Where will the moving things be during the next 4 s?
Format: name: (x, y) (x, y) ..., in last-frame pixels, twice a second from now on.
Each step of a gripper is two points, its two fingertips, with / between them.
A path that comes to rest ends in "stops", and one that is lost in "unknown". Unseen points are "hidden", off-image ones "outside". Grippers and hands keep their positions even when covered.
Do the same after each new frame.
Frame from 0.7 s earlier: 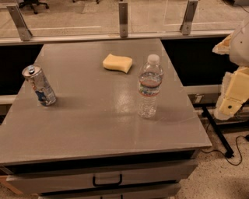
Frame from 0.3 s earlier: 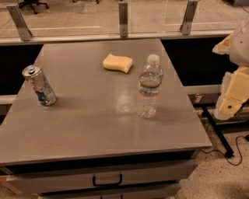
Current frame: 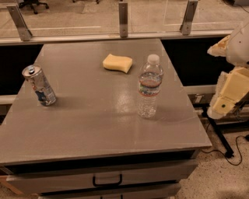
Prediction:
clear plastic water bottle: (150, 88) (150, 88) (149, 88) (147, 87) (145, 87) (142, 84) (130, 88) (107, 89) (68, 76)
robot gripper: (212, 116)/(208, 52) (196, 116)/(199, 58) (177, 113)/(183, 59) (156, 108)/(164, 56) (135, 104)/(144, 53) (128, 98)/(139, 53) (119, 91)/(128, 59) (113, 82)/(119, 65) (116, 72)/(118, 66)

